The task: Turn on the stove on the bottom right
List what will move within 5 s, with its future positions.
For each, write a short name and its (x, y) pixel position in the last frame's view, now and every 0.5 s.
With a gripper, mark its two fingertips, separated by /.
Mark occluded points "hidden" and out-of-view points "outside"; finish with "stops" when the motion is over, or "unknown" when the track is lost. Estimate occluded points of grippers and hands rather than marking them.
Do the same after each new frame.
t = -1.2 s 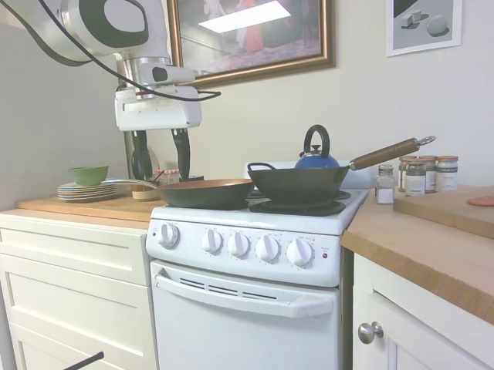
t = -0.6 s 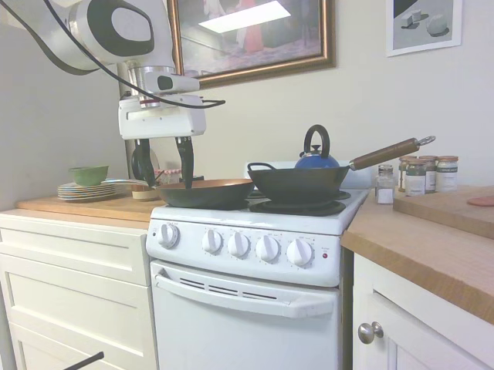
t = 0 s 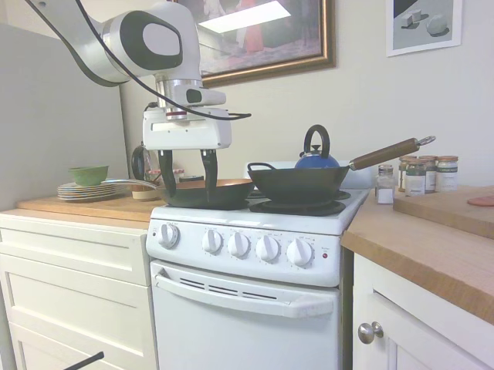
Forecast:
gripper: (207, 194)/(177, 192) (239, 202)/(206, 198) (248, 212)/(216, 207) (249, 219)/(231, 216) (258, 224)/(253, 224) (273, 225)/(273, 225) (287, 226)/(287, 226) (292, 238)/(292, 238) (295, 242)/(295, 242) (297, 240)/(297, 240) (304, 236)/(304, 236)

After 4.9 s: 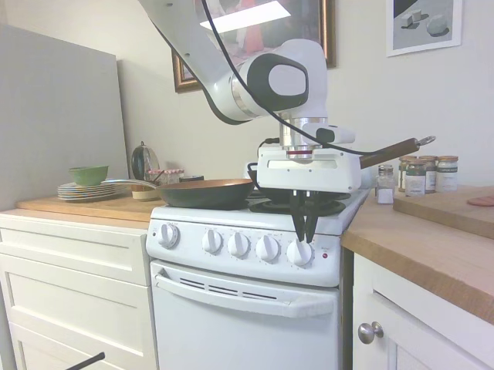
gripper: (304, 236)/(304, 236) (304, 239)/(304, 239) (296, 238)/(296, 238) (287, 240)/(287, 240) (285, 245)/(285, 245) (286, 252)/(286, 252) (289, 257)/(289, 257) (286, 253)/(286, 253) (277, 254)/(277, 254) (262, 242)/(262, 242) (240, 221)/(238, 221)

